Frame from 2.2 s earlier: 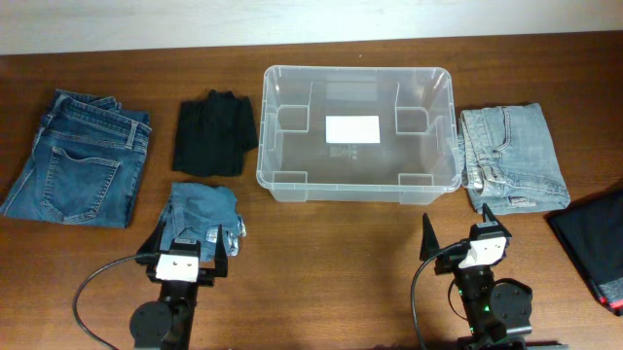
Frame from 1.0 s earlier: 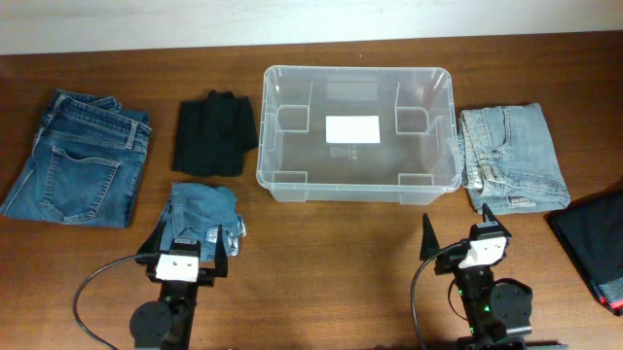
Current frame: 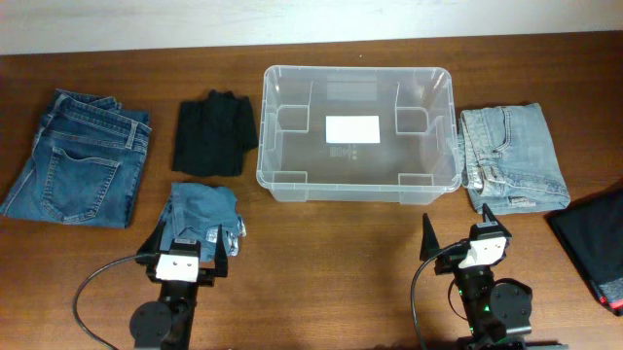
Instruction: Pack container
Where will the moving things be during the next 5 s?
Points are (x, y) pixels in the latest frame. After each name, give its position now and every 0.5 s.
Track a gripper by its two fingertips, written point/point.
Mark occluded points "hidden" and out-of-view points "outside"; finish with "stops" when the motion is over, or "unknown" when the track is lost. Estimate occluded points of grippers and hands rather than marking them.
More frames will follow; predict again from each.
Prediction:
robot's left gripper: (163, 222)/(218, 227) (163, 222)/(218, 227) (164, 222)/(218, 227) (182, 222)/(232, 230) (165, 219)/(222, 228) (172, 186)/(225, 193) (157, 187)/(210, 180) (75, 211)/(115, 170) (55, 236)/(73, 191) (80, 239)/(86, 199) (88, 250)/(93, 209)

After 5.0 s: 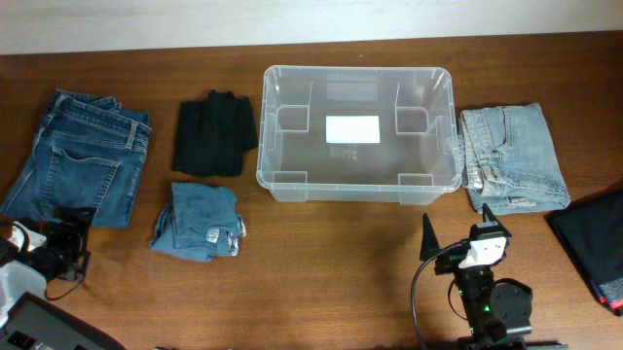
robot's left gripper: (88, 250)/(93, 209) (104, 236)/(111, 198) (122, 196)/(150, 167) (156, 202)/(201, 184) (155, 220)/(205, 208) (169, 234)/(215, 224) (173, 238)/(218, 229) stops
robot's right gripper: (427, 216)/(478, 209) (427, 216)/(478, 209) (427, 216)/(478, 209) (427, 216)/(478, 209) (427, 216)/(478, 209) (427, 216)/(478, 209) (427, 216)/(478, 209) (427, 216)/(478, 209) (427, 214)/(479, 207) (467, 204)/(532, 196) (508, 114)/(588, 108)

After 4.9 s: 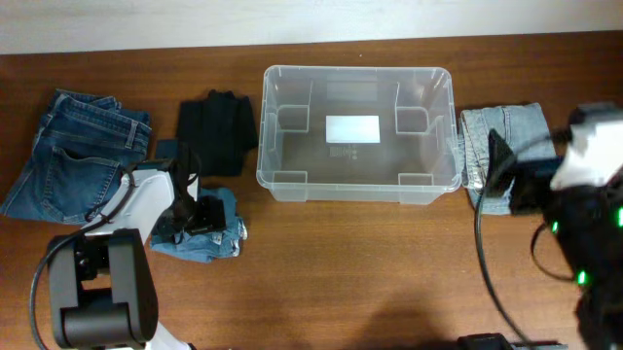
robot's right gripper: (497, 132)/(575, 125) (587, 79)/outside (575, 101)/(609, 124) (560, 135)/(596, 158) (549, 158)/(585, 181) (533, 174)/(567, 196) (536, 181)/(556, 195) (538, 178)/(545, 184) (534, 165)/(548, 178) (531, 167)/(555, 200) (540, 170)/(570, 206)

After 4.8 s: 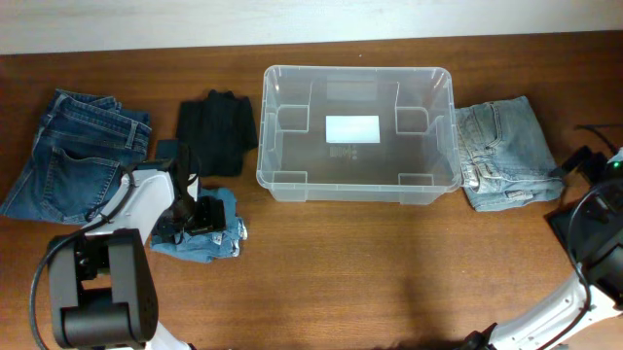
folded light blue jeans: (504, 154) (504, 154) (494, 152) (493, 150) (494, 146) stops
robot's right gripper: (551, 175)/(580, 211) (519, 167)/(546, 203) (483, 170)/(508, 206) (483, 168)/(510, 202) (510, 157)/(539, 187) (547, 118)/(585, 146) (514, 150)/(543, 186) (485, 160)/(512, 196) (489, 160)/(512, 197) (491, 161)/(503, 184) (497, 172)/(500, 177)

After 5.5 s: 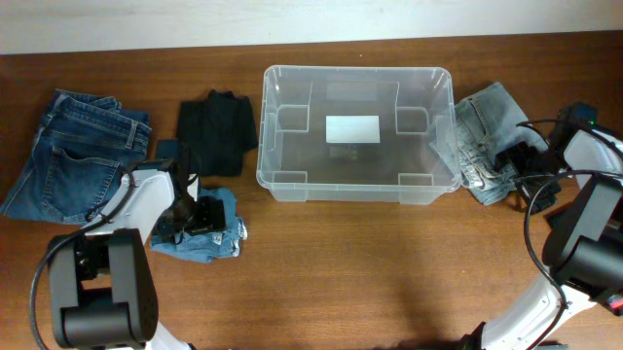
folded light blue jeans: (492, 144) (491, 143) (490, 143) (491, 142) (494, 140) (521, 134) (532, 103) (463, 51) (368, 87) (345, 108) (351, 130)
robot's right gripper: (495, 171)/(517, 208) (495, 169)/(504, 188) (496, 173)/(498, 177) (497, 174)/(498, 175) (499, 169)/(500, 170) (539, 144)/(540, 145) (566, 111)/(567, 112) (461, 68)/(463, 68) (370, 101)/(371, 101) (360, 119)/(361, 119) (360, 140)/(362, 140)

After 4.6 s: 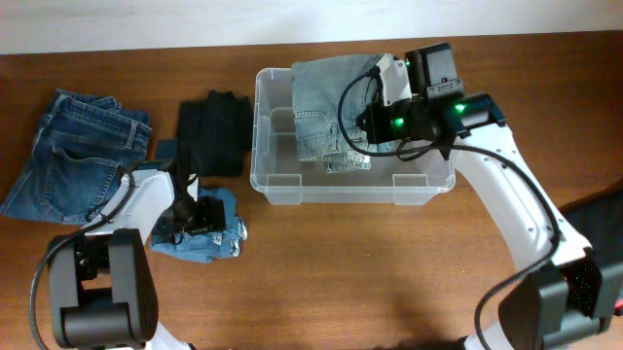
folded light blue jeans: (344, 112) (352, 135) (359, 140) (366, 143) stops
robot's right gripper: (359, 122)/(360, 122) (363, 141)/(364, 140) (367, 139)/(392, 135) (375, 136)/(415, 129) (494, 125)/(541, 143) (610, 202)/outside outside outside (617, 264)/outside (618, 266)/outside (611, 269)/(620, 303)

